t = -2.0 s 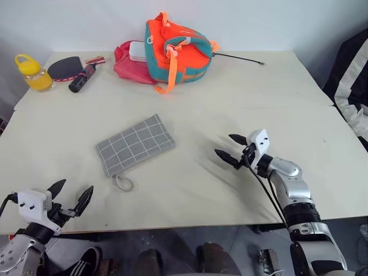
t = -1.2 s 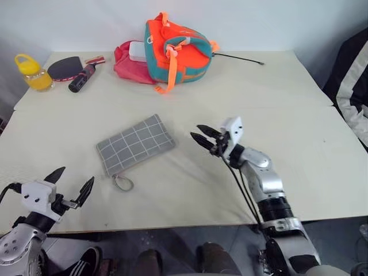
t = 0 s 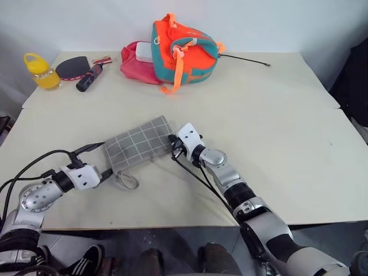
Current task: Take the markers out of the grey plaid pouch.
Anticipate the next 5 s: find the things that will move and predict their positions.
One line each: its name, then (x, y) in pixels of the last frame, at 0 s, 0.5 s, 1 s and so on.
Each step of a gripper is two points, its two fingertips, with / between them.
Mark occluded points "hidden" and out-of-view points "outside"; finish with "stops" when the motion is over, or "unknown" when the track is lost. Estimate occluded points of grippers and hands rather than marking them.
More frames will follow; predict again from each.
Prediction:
grey plaid pouch: (140, 144) (141, 142) (157, 141) (183, 141) (189, 139) (183, 140) (175, 143) (173, 142) (173, 140) (175, 137) (179, 139)
left gripper: (105, 143)/(116, 168) (118, 155)/(115, 161) (132, 154)/(129, 159) (158, 153)/(155, 158) (163, 149)/(160, 155) (159, 152)/(156, 157) (148, 153)/(145, 158) (145, 152)/(143, 157) (146, 151)/(144, 157) (148, 150)/(146, 155) (153, 150)/(151, 156)
right gripper: (170, 143)/(168, 136) (172, 141)/(170, 136) (173, 152)/(183, 140) (160, 183)/(171, 169) (152, 174)/(160, 166) (170, 165)/(172, 163) (207, 160)/(209, 157) (220, 151)/(225, 145) (214, 133)/(222, 123) (190, 147)/(191, 144) (185, 150)/(187, 147)

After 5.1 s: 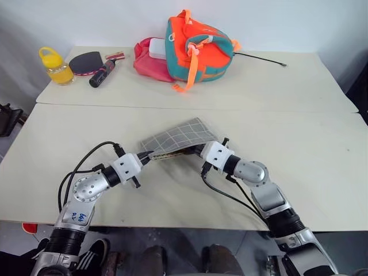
grey plaid pouch: (179, 139) (187, 142) (189, 142) (191, 143) (210, 144) (210, 155) (211, 155) (213, 154) (216, 159) (218, 165) (219, 167)
left gripper: (154, 151)/(152, 156) (161, 150)/(159, 156) (163, 149)/(161, 154) (164, 148)/(163, 153) (181, 156)/(182, 160) (184, 162)/(185, 165) (183, 161)/(184, 164) (183, 160)/(183, 163) (187, 164)/(187, 167) (190, 169)/(191, 172) (191, 172)/(192, 175)
right gripper: (184, 151)/(186, 148) (182, 152)/(188, 145) (181, 151)/(191, 142) (181, 150)/(193, 139) (190, 154)/(198, 145) (194, 161)/(200, 153) (192, 159)/(197, 153) (192, 158)/(194, 155) (199, 162)/(203, 156) (202, 168)/(206, 161) (200, 171)/(202, 166)

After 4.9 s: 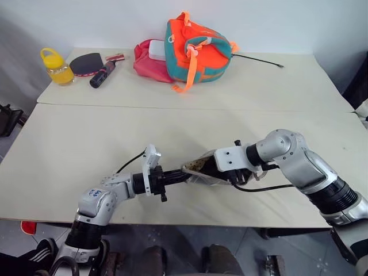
grey plaid pouch: (219, 167) (218, 166) (213, 159) (215, 161) (217, 166) (218, 166) (220, 162) (220, 157) (228, 154) (226, 160) (226, 161)
green highlighter marker: hidden hidden (210, 157) (222, 134) (255, 131) (256, 142) (258, 143) hidden hidden hidden (258, 143)
left gripper: (191, 172)/(192, 175) (190, 170)/(191, 173) (186, 163)/(186, 165) (185, 163)/(186, 166) (185, 166)/(185, 170) (185, 166)/(186, 169) (188, 164)/(188, 167) (191, 163)/(191, 166) (198, 159)/(200, 162) (197, 164)/(199, 167) (198, 164)/(200, 167)
right gripper: (200, 172)/(202, 166) (201, 168)/(204, 163) (206, 159)/(207, 149) (217, 136)/(218, 128) (251, 132)/(253, 126) (243, 130)/(247, 117) (231, 118)/(235, 104) (233, 149)/(234, 143) (234, 151)/(235, 146) (215, 161)/(217, 155) (212, 165)/(215, 159)

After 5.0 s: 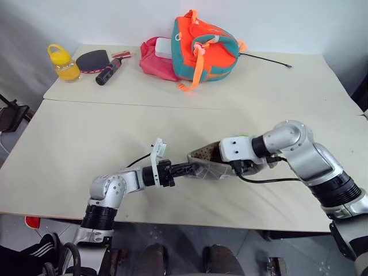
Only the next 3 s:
grey plaid pouch: (226, 160) (225, 163) (228, 161) (229, 156) (216, 139) (165, 111) (159, 124)
black marker with red cap: hidden hidden hidden (233, 155) (208, 135) (233, 122) (234, 148)
left gripper: (198, 164)/(200, 167) (199, 165)/(200, 168) (200, 164)/(201, 167) (200, 160)/(201, 163) (190, 144)/(191, 146) (134, 118)/(136, 122) (140, 141)/(143, 147)
right gripper: (212, 165)/(215, 159) (210, 168)/(212, 164) (224, 160)/(225, 156) (235, 156)/(236, 152) (208, 139)/(208, 132) (235, 125)/(237, 120) (235, 152)/(237, 146)

